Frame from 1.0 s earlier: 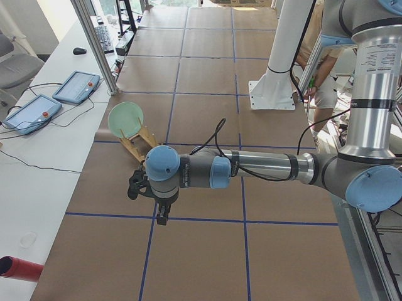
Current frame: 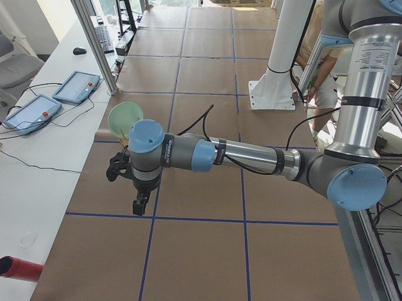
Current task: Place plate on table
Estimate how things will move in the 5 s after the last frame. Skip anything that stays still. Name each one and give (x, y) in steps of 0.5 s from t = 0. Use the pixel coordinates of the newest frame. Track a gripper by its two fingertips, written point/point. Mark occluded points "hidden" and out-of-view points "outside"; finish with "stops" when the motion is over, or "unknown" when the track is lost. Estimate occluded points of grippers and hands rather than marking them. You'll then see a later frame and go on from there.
pale green plate: (126, 120) (126, 120) (126, 120) (126, 120) (126, 120) (126, 120) (124, 119) (120, 108) (124, 94) (144, 93) (171, 102)
black robot gripper: (138, 214)/(140, 209) (133, 188)/(136, 184) (129, 162)/(132, 158) (126, 139)/(131, 136) (126, 123)/(131, 121) (126, 120)/(130, 118) (125, 114)/(128, 113) (123, 100)/(125, 99) (126, 84)/(129, 83) (139, 78)/(143, 77) (164, 90)/(166, 88)

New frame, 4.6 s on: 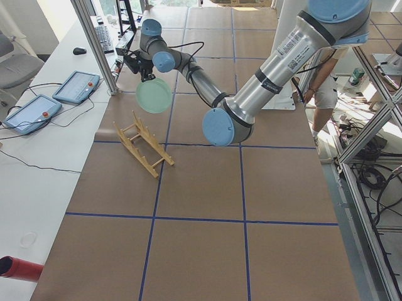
pale green plate: (154, 95) (176, 104) (198, 113) (203, 115) stops
black robot gripper: (147, 81)/(150, 80) (169, 92)/(171, 91) (190, 104)/(191, 102) (181, 108)/(182, 105) (166, 111)/(167, 107) (150, 120)/(150, 116) (126, 185)/(119, 182) (140, 204)/(136, 200) (154, 223)/(153, 218) (168, 241)/(169, 235) (167, 241)/(169, 235)

